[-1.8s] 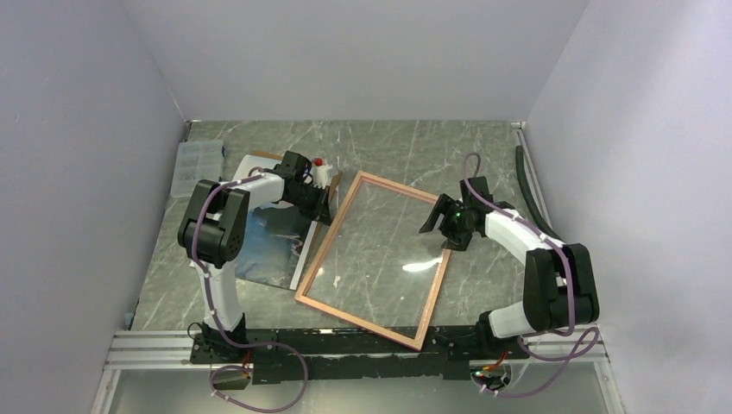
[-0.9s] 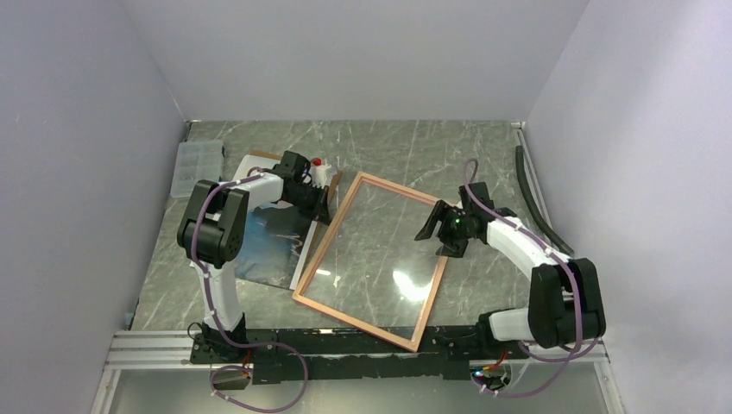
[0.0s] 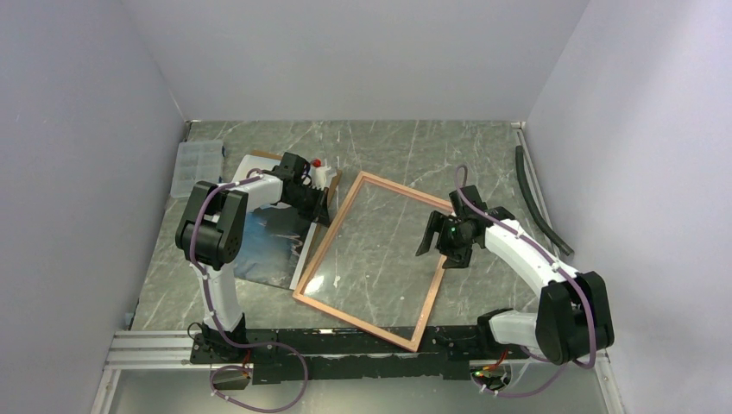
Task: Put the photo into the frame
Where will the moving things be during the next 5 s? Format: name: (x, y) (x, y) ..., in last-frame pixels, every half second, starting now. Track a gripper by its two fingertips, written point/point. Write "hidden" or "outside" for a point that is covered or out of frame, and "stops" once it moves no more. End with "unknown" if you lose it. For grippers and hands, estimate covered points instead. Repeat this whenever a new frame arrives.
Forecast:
robot's right gripper: (418, 253)/(443, 265) (415, 256)/(440, 267) (416, 258)/(440, 269) (416, 261)/(440, 273) (415, 260)/(438, 272) (411, 257)/(431, 270) (411, 256)/(431, 268) (418, 237)/(439, 246) (421, 232)/(441, 240) (401, 219)/(416, 229) (411, 189)/(434, 201)

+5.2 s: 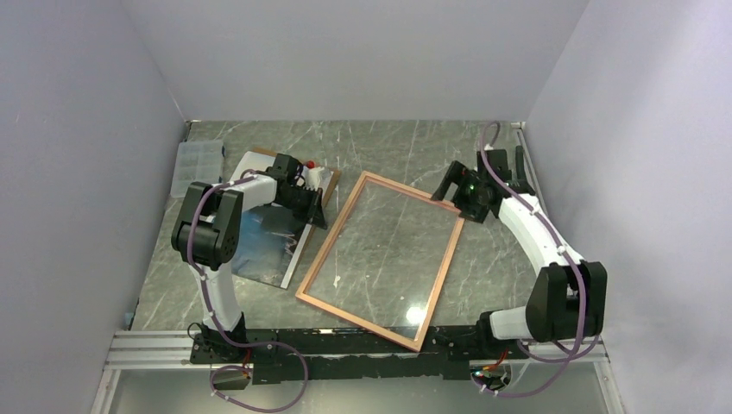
wooden picture frame: (385, 255) (386, 252) (388, 239) (388, 239) (388, 239) (388, 239) (389, 239) (392, 238) stops
robot's left gripper: (327, 227)/(327, 227) (328, 228)/(328, 228) (328, 228)/(328, 228) (329, 224)/(329, 224) (329, 223)/(329, 223) (329, 223)/(329, 223) (329, 223)/(329, 223) (335, 220)/(335, 220) (320, 201)/(329, 203) (277, 182)/(295, 186) (180, 222)/(200, 221)
robot's right gripper: (432, 198)/(459, 214) (428, 228)/(452, 246) (430, 186)/(451, 202) (389, 184)/(403, 190) (381, 188)/(394, 192) (369, 187)/(382, 190) (364, 189)/(378, 191) (359, 177)/(376, 180) (416, 180)/(445, 192) (371, 194)/(400, 203) (290, 226)/(319, 226)

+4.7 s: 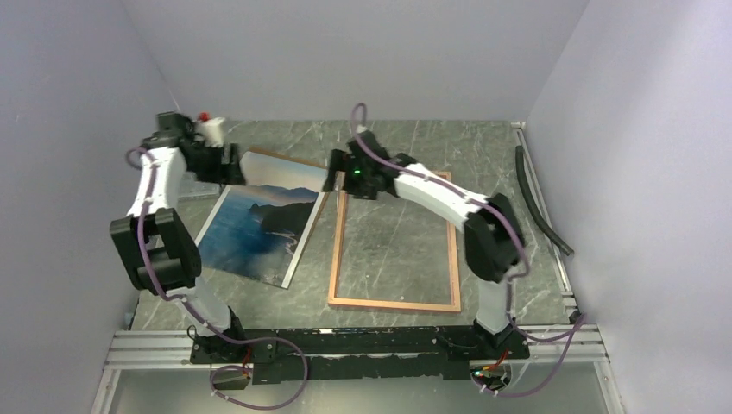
robot's left gripper: (226, 180)/(247, 182) (178, 232)/(199, 232) (192, 237)/(212, 239) (216, 211)/(238, 216) (179, 221)/(203, 223) (189, 230)/(212, 234) (211, 232)/(229, 236) (192, 225)/(210, 228) (185, 229)/(204, 234) (206, 234)/(220, 239) (209, 236)/(221, 240)
robot's right gripper: (324, 190)/(354, 196) (295, 231)/(324, 232) (300, 230)/(330, 230) (318, 223)/(348, 222) (300, 226)/(329, 224) (288, 237)/(316, 238) (285, 235)/(311, 244) (287, 233)/(312, 243) (288, 233)/(312, 243) (290, 232)/(313, 244) (285, 227)/(307, 238)

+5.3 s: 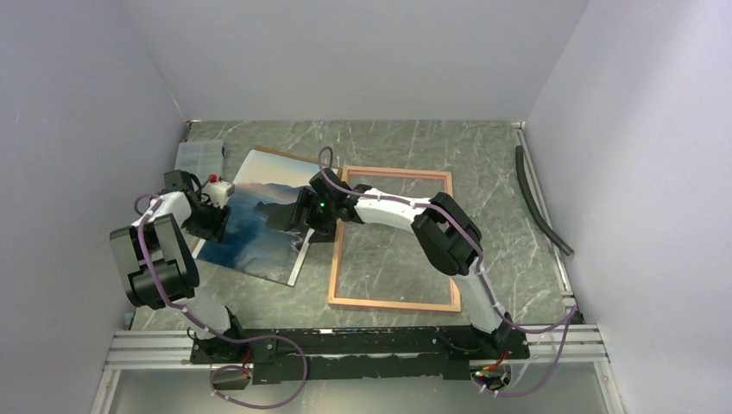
robot's left gripper: (208, 237)/(221, 241) (181, 234)/(199, 238) (188, 234)/(204, 238) (191, 237)/(206, 242) (192, 237)/(206, 242) (196, 237)/(209, 242) (200, 237)/(213, 243) (192, 204)/(212, 207) (212, 174)/(231, 179) (223, 156)/(240, 165) (221, 154)/(237, 164)
robot's right gripper: (287, 230)/(309, 240) (292, 237)/(315, 247) (290, 239)/(313, 250) (291, 240)/(315, 251) (288, 238)/(313, 246) (292, 244)/(319, 246) (295, 245)/(323, 245) (286, 187)/(315, 193) (303, 193)/(330, 200) (317, 192)/(343, 201) (315, 192)/(341, 202)

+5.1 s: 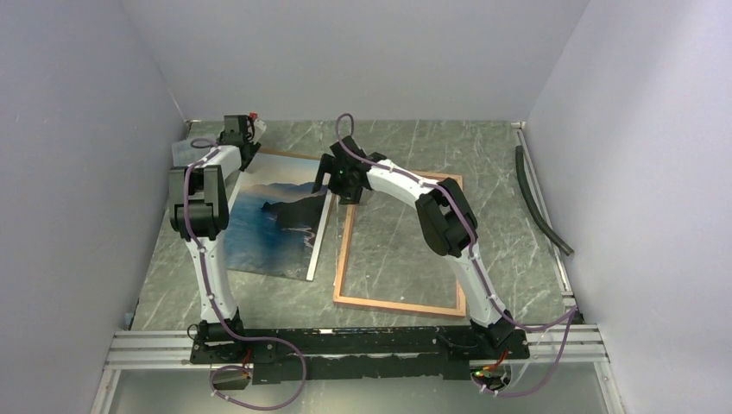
coastal landscape photo: (277, 214) (277, 214) (278, 215) (278, 216) (278, 218) (279, 220) (279, 222) (279, 223) (286, 225) (294, 226) (294, 226)
robot's left gripper: (219, 152)/(235, 162) (224, 157)/(240, 166) (226, 165)/(242, 174) (226, 170)/(241, 178) (230, 172)/(245, 180) (232, 173)/(246, 181) (233, 174)/(247, 182) (234, 174)/(247, 182) (237, 175)/(250, 183) (224, 181)/(247, 192) (226, 235)/(242, 252)
robot's right gripper: (313, 193)/(339, 203) (310, 194)/(336, 205) (308, 195)/(332, 208) (308, 196)/(332, 208) (305, 210)/(332, 215) (306, 215)/(334, 216) (306, 216)/(334, 216) (307, 214)/(333, 217) (298, 200)/(321, 205) (314, 173)/(341, 176) (331, 176)/(357, 178)

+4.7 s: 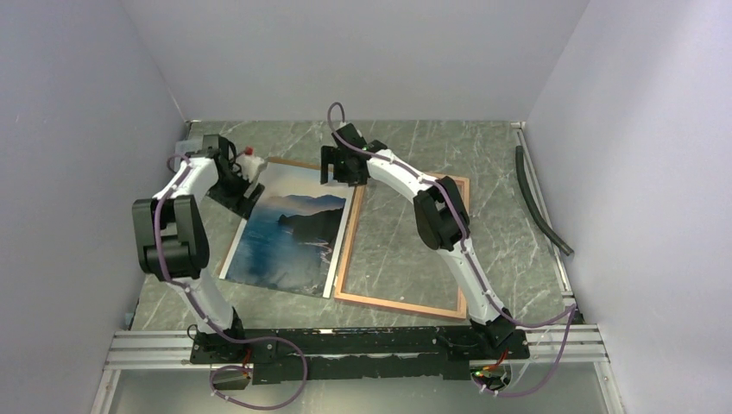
robot's left gripper: (227, 204)/(248, 217) (218, 243)/(232, 263) (215, 254)/(229, 274) (213, 255)/(228, 274) (208, 251)/(225, 268) (199, 236)/(218, 251) stops
robot's right gripper: (324, 182)/(350, 184) (332, 173)/(358, 174) (328, 174)/(353, 175) (324, 179)/(349, 179) (316, 185)/(341, 185) (330, 176)/(354, 177) (334, 174)/(359, 175) (330, 179)/(355, 179) (333, 178)/(358, 179) (340, 188)/(365, 189) (334, 173)/(359, 174)

